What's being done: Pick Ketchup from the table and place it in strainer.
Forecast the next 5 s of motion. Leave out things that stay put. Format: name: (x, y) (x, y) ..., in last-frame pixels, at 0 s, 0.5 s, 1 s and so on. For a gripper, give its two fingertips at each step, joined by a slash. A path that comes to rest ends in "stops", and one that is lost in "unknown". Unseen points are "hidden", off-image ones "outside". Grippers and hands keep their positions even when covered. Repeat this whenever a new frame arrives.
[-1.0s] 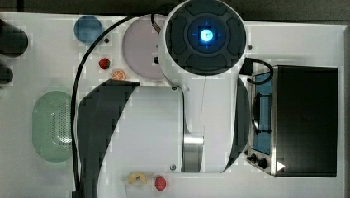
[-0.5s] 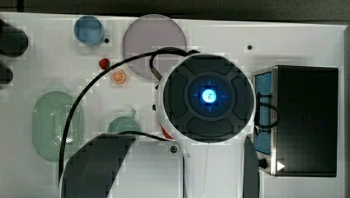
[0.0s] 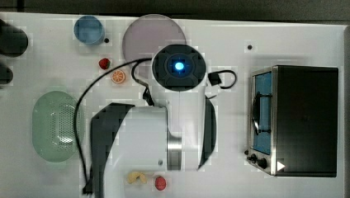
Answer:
red ketchup bottle: hidden hidden (165, 114) (165, 114) (165, 114) (165, 114) hidden (123, 99) (76, 120) (53, 120) (62, 126)
gripper: (188, 115)/(158, 102) (187, 114)/(160, 115) (185, 110)/(160, 112) (182, 120)/(159, 122) (178, 120)/(161, 122) (179, 122)/(162, 124) (178, 109)/(157, 111) (134, 110)/(111, 113) (85, 129)/(64, 131) (57, 133)/(36, 132) (67, 135)/(40, 132)

